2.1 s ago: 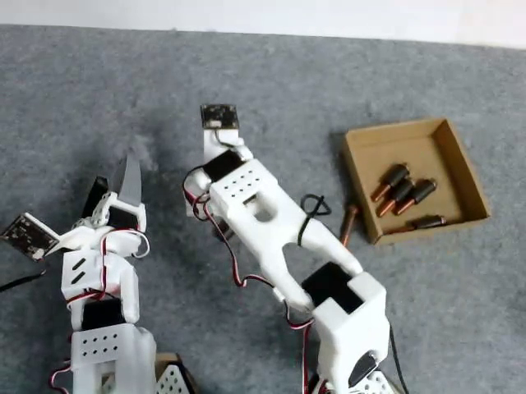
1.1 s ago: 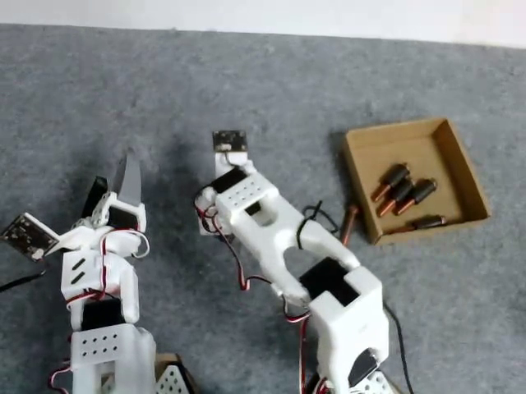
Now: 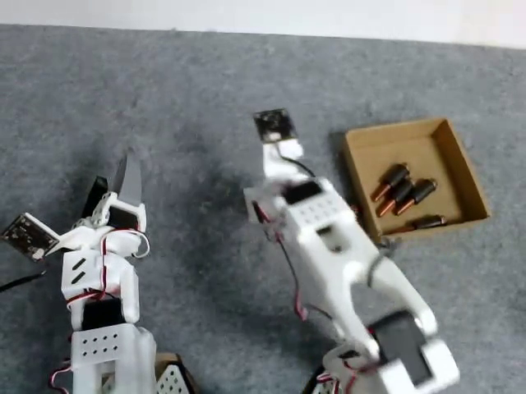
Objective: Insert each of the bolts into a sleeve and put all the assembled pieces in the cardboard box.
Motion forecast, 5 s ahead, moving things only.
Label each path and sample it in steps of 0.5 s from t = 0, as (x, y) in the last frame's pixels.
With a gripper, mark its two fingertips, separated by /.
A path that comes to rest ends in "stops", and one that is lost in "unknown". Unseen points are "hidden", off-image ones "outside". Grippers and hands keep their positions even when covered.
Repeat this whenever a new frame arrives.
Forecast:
copper bolt: (348, 231) (348, 231) (348, 231) (348, 231) (348, 231) (348, 231) (348, 231) (348, 231) (346, 231) (337, 229) (328, 227)
black sleeve: hidden hidden (372, 216) (413, 231) (428, 238) stops
left gripper: (102, 177)/(131, 150) (135, 179)/(168, 160) (179, 185)/(217, 178) (270, 209)/(313, 226) (334, 210)/(364, 228) (341, 217)/(366, 234) (339, 221)/(361, 233) (339, 222)/(356, 231) (340, 222)/(352, 228) (333, 219)/(344, 224) (326, 216)/(337, 221)
right gripper: (265, 216)/(282, 212) (315, 208)/(331, 206) (364, 205)/(379, 206) (406, 222)/(421, 227) (422, 228)/(438, 234) stops

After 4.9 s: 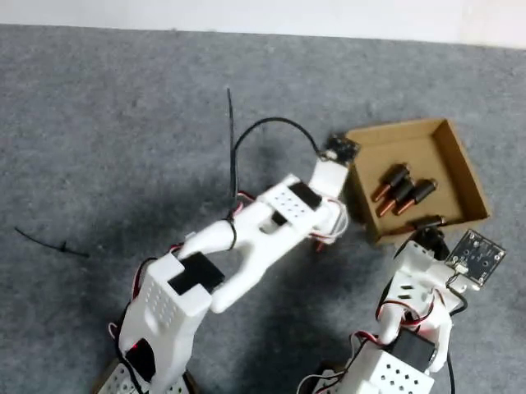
copper bolt: (328, 227) (330, 227) (330, 227) (305, 204) (280, 181) (271, 170) (266, 161) (261, 153) (259, 153) (269, 163) (280, 173)
black sleeve: (428, 238) (428, 238) (428, 238) (400, 214) (371, 190) (336, 192) (300, 201) (285, 204) (285, 204) (287, 204) (290, 205)
left gripper: (325, 216)/(336, 221) (328, 216)/(339, 221) (328, 216)/(339, 221) (302, 192)/(313, 195) (276, 167)/(287, 170) (265, 155)/(276, 158) (259, 146)/(269, 150) (251, 140)/(262, 144) (247, 143)/(259, 147) (257, 153)/(269, 158) (268, 162)/(280, 167)
right gripper: (422, 228)/(438, 234) (422, 228)/(438, 234) (422, 228)/(438, 234) (392, 207)/(409, 210) (361, 185)/(381, 185) (326, 188)/(344, 185) (289, 197)/(306, 190) (275, 201)/(291, 192) (275, 201)/(291, 192) (276, 201)/(293, 192) (280, 202)/(300, 193)

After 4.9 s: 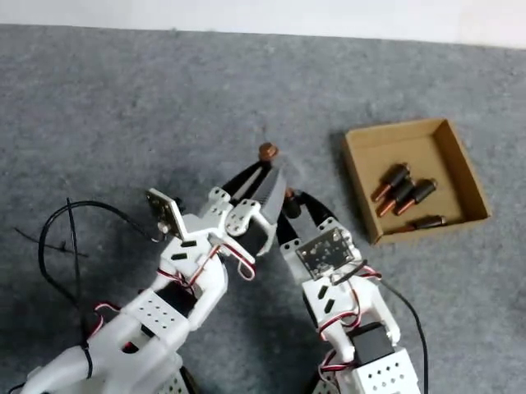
copper bolt: (279, 171) (284, 181) (290, 195) (303, 204) (327, 195) (374, 177) (418, 152) hidden hidden (435, 176) (435, 176)
black sleeve: (290, 204) (292, 205) (292, 205) (301, 203) (326, 193) (373, 174) (417, 149) hidden hidden (430, 170) (430, 170)
left gripper: (267, 161)/(279, 166) (274, 168)/(285, 174) (279, 181)/(290, 188) (251, 171)/(300, 189) (218, 166)/(271, 177) (194, 184)/(249, 189) (176, 194)/(231, 198) (175, 194)/(229, 198) (175, 194)/(229, 198) (175, 194)/(230, 197) (178, 229)/(234, 241)
right gripper: (279, 202)/(298, 192) (281, 202)/(306, 195) (283, 203)/(311, 202) (290, 199)/(318, 203) (314, 189)/(333, 182) (362, 170)/(382, 168) (406, 145)/(426, 146) (412, 144)/(437, 147) (390, 156)/(420, 159) (362, 197)/(390, 197) (357, 223)/(383, 223)

